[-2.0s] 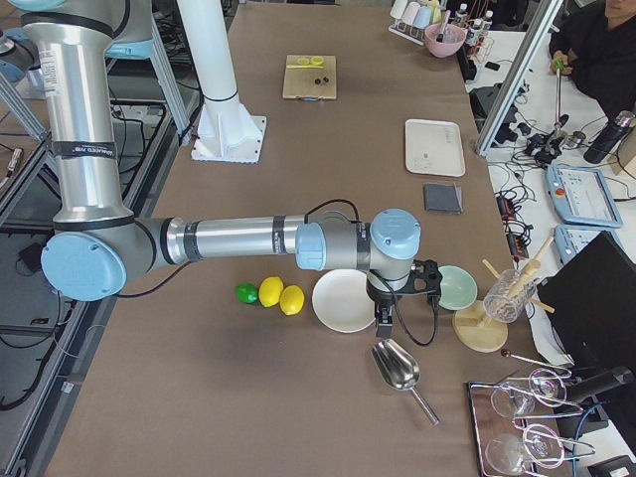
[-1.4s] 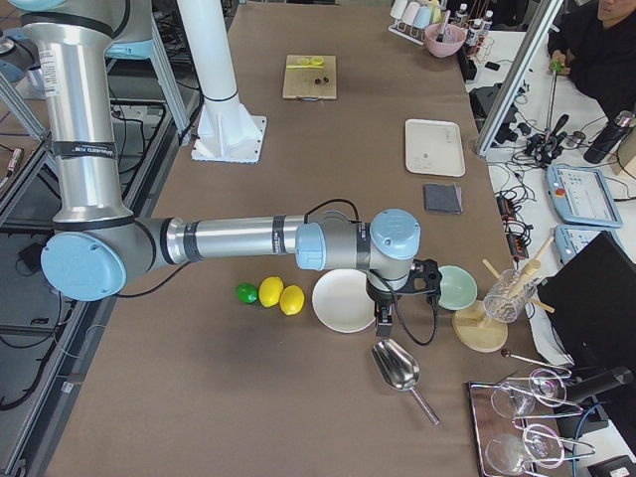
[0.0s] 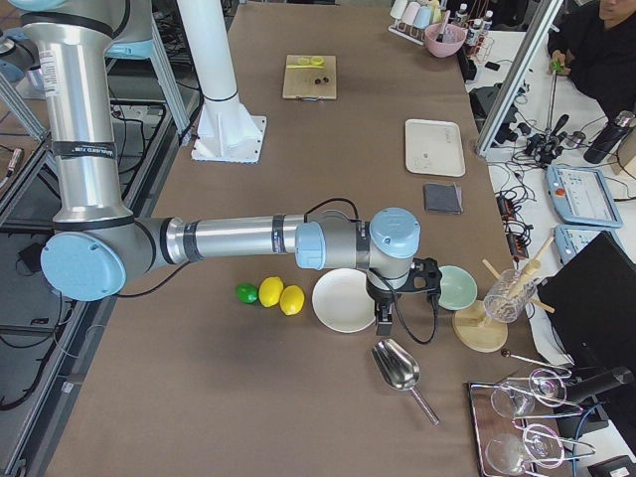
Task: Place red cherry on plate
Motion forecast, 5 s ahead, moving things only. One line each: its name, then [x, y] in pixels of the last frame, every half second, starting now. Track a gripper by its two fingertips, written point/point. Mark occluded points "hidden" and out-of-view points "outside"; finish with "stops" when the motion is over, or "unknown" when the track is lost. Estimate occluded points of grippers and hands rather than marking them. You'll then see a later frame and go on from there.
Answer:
white round plate: [345, 300] [345, 300] [345, 300] [345, 300] [345, 300] [345, 300] [345, 300] [347, 299] [350, 295] [352, 291] [359, 281]
robot's right gripper: [379, 293]/[380, 328] [379, 293]/[380, 328] [377, 291]/[379, 327] [373, 299]/[374, 335] [371, 321]/[373, 354] [362, 320]/[363, 352] [352, 316]/[355, 347] [343, 320]/[346, 350] [344, 330]/[345, 339] [346, 331]/[346, 333] [355, 309]/[355, 310]

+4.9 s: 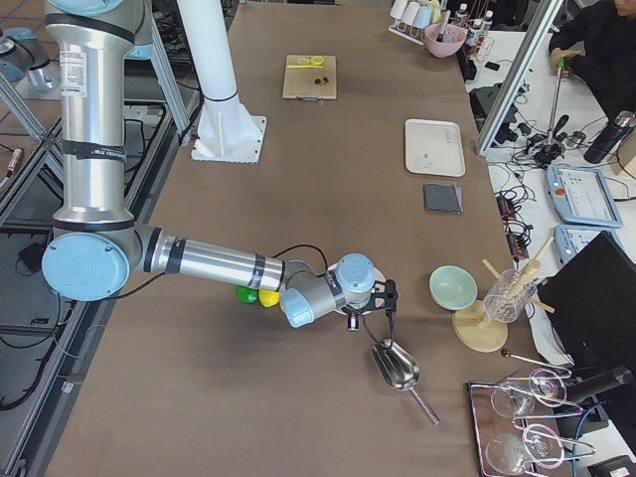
white round plate: [355, 287] [374, 257] [377, 204] [378, 149] [365, 142] [353, 136] [350, 139] stops
robot's left gripper: outside outside outside outside outside [389, 16]/[386, 21] [389, 30]/[388, 35] [386, 36]/[385, 40] [364, 49]/[365, 58] [340, 56]/[342, 68] [328, 62]/[330, 74]
robot's right gripper: [353, 314]/[353, 315] [367, 283]/[367, 285] [381, 216]/[381, 217] [375, 164]/[375, 166] [358, 151]/[358, 151] [347, 150]/[347, 151] [344, 155]/[344, 156] [344, 151]/[343, 156] [358, 137]/[354, 157] [376, 146]/[372, 167] [386, 154]/[382, 176]

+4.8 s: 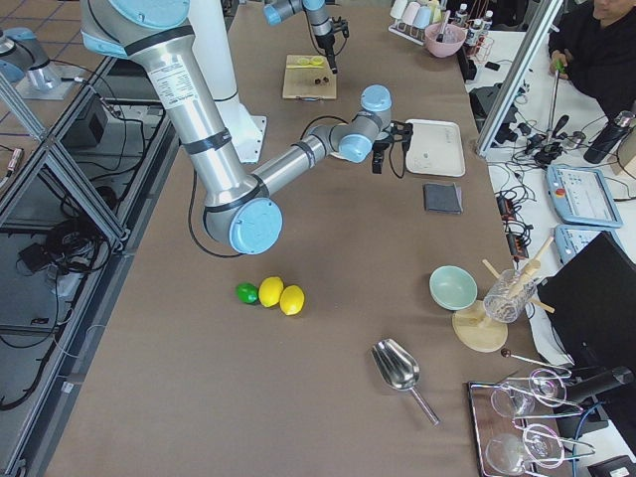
pair of dark red cherries: [322, 81] [322, 81] [322, 81] [326, 80] [339, 77] [352, 75] [355, 89] [350, 116] [346, 132] [343, 142] [342, 145]
robot's left gripper: [332, 61]/[334, 73] [326, 64]/[328, 75] [324, 69]/[325, 78] [324, 74]/[324, 76] [331, 69]/[331, 70] [354, 63]/[354, 63] [362, 79]/[362, 79] [355, 109]/[355, 109] [346, 135]/[346, 136] [344, 139]/[345, 141] [353, 114]/[354, 128]
robot's right gripper: [382, 151]/[379, 172] [388, 156]/[384, 178] [388, 160]/[384, 182] [387, 163]/[384, 185] [389, 160]/[385, 182] [394, 175]/[391, 198] [398, 202]/[396, 226] [396, 221]/[395, 247] [395, 224]/[393, 250] [392, 226]/[390, 252] [391, 229]/[389, 256]

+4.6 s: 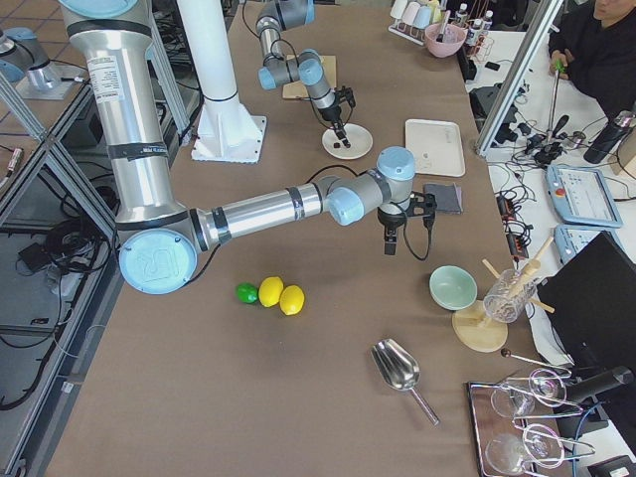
robot's left gripper: [344, 135]/[345, 142] [361, 101]/[361, 115] [391, 47]/[389, 59] [402, 11]/[400, 23] outside outside outside stops
robot's right gripper: [391, 226]/[390, 253] [390, 233]/[389, 259] [383, 265]/[384, 294] [380, 292]/[380, 325] [381, 297]/[380, 331] [382, 298]/[381, 331] [381, 297]/[380, 331] [381, 294]/[380, 328] [383, 292]/[382, 326] stops

